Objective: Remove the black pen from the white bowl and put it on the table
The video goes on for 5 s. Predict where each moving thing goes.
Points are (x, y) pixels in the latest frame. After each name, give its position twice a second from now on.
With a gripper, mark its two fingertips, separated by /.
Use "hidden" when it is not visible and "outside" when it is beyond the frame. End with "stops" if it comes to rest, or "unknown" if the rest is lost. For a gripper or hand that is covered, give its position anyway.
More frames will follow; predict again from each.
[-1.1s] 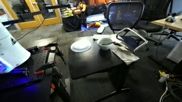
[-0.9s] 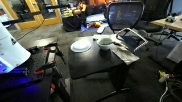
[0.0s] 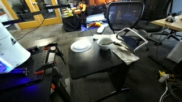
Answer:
gripper: outside outside outside outside (95, 4)/(95, 2) (97, 18)/(99, 15) (100, 27)/(103, 23) (101, 34)/(104, 30) (102, 39)/(105, 35) (104, 43)/(107, 38) (106, 44)/(108, 41)

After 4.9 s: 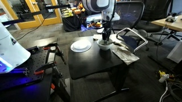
black pen: (108, 44) (108, 44) (109, 43) (111, 38) (109, 35) (102, 35) (95, 42) (88, 49) (87, 52) (88, 54) (88, 55)
gripper: (106, 43)/(107, 41) (106, 45)/(109, 41) (107, 45)/(108, 44) (110, 42)/(111, 42) (110, 34)/(111, 33) (102, 37)/(102, 37) (90, 47)/(91, 46) (87, 51)/(87, 50) (86, 54)/(87, 53) (87, 56)/(88, 54) (90, 52)/(95, 47)

